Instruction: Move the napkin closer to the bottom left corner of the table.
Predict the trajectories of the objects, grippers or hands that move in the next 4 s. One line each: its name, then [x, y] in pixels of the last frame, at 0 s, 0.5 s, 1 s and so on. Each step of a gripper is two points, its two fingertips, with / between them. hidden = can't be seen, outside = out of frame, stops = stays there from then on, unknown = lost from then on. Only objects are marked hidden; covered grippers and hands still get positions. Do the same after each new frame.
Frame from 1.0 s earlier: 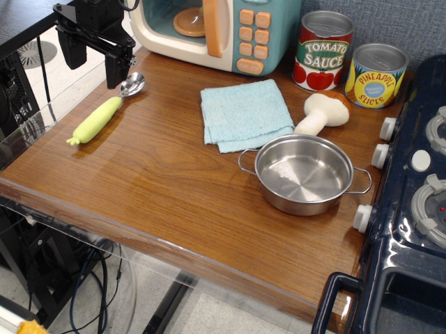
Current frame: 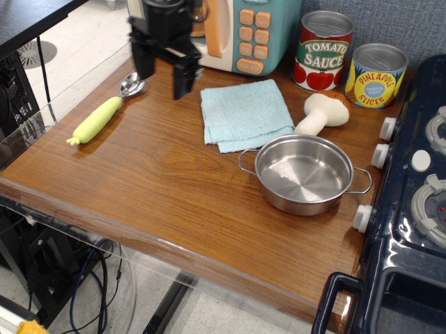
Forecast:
light blue napkin: [246, 115] [246, 115] [246, 115] [230, 120] [215, 125] [156, 149] [106, 174] stops
black robot gripper: [144, 78]/[180, 97] [201, 87]/[235, 107] [238, 105]/[268, 127] [223, 110]/[253, 131] [207, 114]/[237, 136] [146, 139]/[177, 162] [93, 167]/[125, 193] [89, 156]/[123, 180] [82, 117]/[121, 138]

